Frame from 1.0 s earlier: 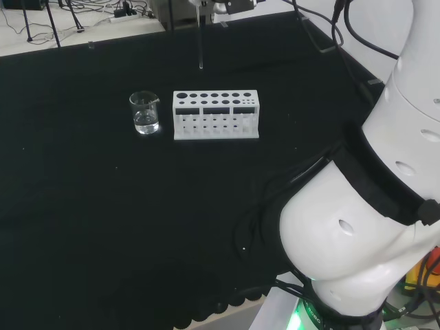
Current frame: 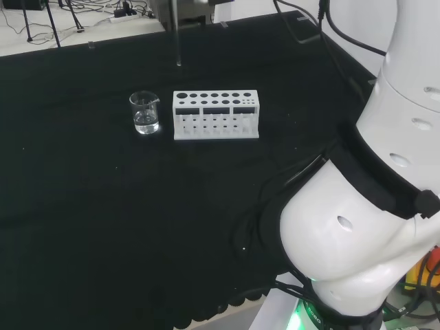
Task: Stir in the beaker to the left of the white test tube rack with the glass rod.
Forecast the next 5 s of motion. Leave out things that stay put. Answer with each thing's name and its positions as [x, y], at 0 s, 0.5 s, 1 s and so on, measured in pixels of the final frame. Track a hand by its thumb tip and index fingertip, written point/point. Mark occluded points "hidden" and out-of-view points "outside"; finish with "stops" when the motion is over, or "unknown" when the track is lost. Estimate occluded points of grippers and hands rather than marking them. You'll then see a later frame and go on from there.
glass rod: [176, 27] [141, 32] [140, 41] [140, 55] [139, 68] [139, 77] [139, 78] [141, 79] [148, 84] [134, 80] [135, 83]
robot hand: outside outside [140, 6]/[133, 10] [141, 20]/[134, 24] [141, 34]/[134, 39] [142, 42]/[134, 49] [142, 43]/[135, 50] [143, 44]/[136, 53] [149, 49]/[142, 58] [136, 44]/[128, 52] [138, 47]/[130, 55]

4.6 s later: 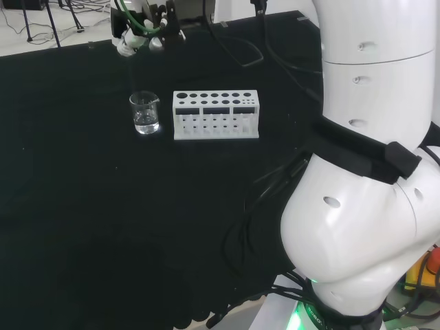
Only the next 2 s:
glass rod: [131, 79] [136, 84] [140, 86] [138, 82] [137, 80]
robot hand: [133, 43]/[125, 51] [139, 48]/[131, 56] [142, 51]/[136, 60] [140, 46]/[132, 55] [138, 43]/[131, 52]

